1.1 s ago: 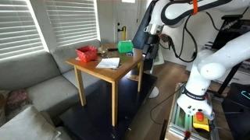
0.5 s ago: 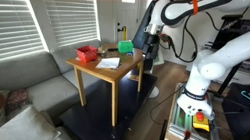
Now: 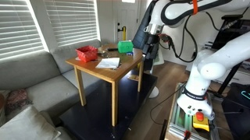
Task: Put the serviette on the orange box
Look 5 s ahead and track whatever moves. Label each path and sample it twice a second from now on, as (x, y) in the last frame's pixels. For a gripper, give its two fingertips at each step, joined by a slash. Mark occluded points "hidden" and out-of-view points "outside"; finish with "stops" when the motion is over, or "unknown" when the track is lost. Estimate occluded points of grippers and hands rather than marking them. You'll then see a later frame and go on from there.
white serviette: (109, 63) (109, 63) (109, 63) (109, 63) (109, 63) (109, 63) (108, 61) (105, 52) (103, 42) (100, 35) (96, 34)
gripper: (147, 59)/(143, 60) (145, 57)/(141, 59) (139, 55)/(134, 55) (131, 55)/(124, 55) (125, 56)/(119, 56) (121, 59)/(116, 59) (118, 61)/(118, 62) (115, 56)/(115, 56) (107, 34)/(107, 34) (106, 31)/(106, 31) (96, 27)/(96, 27)

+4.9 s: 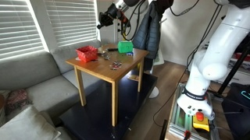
white serviette: (98, 35) (83, 33) (76, 37) (78, 40) (80, 44) (82, 46) (84, 46) (85, 47) stops
gripper: (98, 28)/(98, 28) (86, 28)/(85, 28) (78, 33)/(78, 33) (81, 41)/(81, 41) (85, 45)/(85, 45) (90, 46)/(90, 46) (93, 45)/(93, 45) (95, 46)/(92, 45) (98, 44)/(91, 41) (105, 40)/(96, 38) (115, 38)/(106, 37)

